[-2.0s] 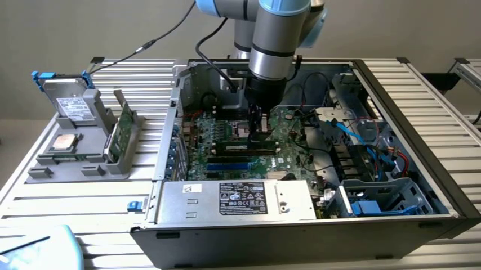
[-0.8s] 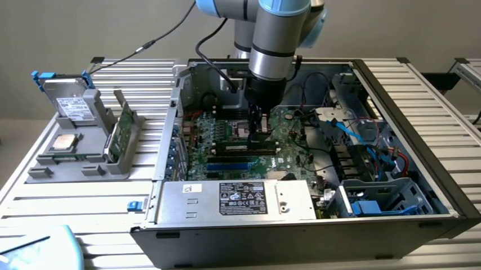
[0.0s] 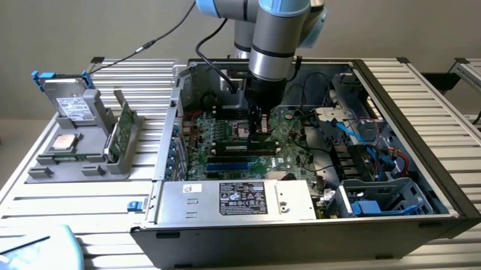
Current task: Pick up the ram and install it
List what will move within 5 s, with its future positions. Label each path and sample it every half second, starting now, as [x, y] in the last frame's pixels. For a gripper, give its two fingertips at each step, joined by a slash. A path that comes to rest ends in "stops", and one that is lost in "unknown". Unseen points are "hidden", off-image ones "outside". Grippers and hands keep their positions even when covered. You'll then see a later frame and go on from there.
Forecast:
gripper: [251, 146]/[252, 148] [251, 146]/[252, 148] [251, 143]/[252, 151] [250, 138]/[253, 150] [248, 135]/[251, 147] [245, 134]/[248, 146] [245, 137]/[247, 145] [246, 141]/[246, 141] [246, 141]/[246, 141] [246, 141]/[246, 141] [250, 141]/[250, 141]

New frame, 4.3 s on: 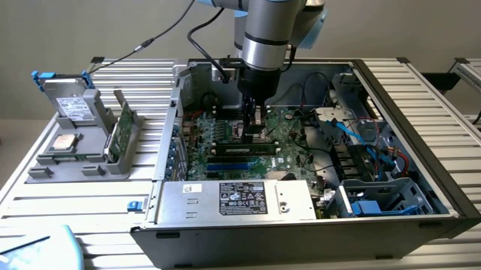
gripper: [246, 141]/[246, 141] [247, 141]/[247, 141] [256, 142]/[256, 142] [260, 142]/[260, 142] stops

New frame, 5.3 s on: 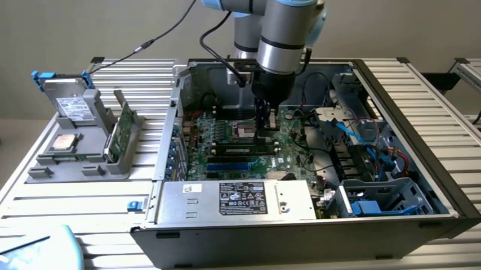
gripper: [259, 143]/[259, 143] [255, 143]/[255, 143] [251, 143]/[251, 143] [248, 143]/[248, 143] [246, 143]/[246, 143] [246, 145]/[246, 145] [246, 146]/[246, 146] [246, 144]/[246, 144] [247, 140]/[247, 140] stops

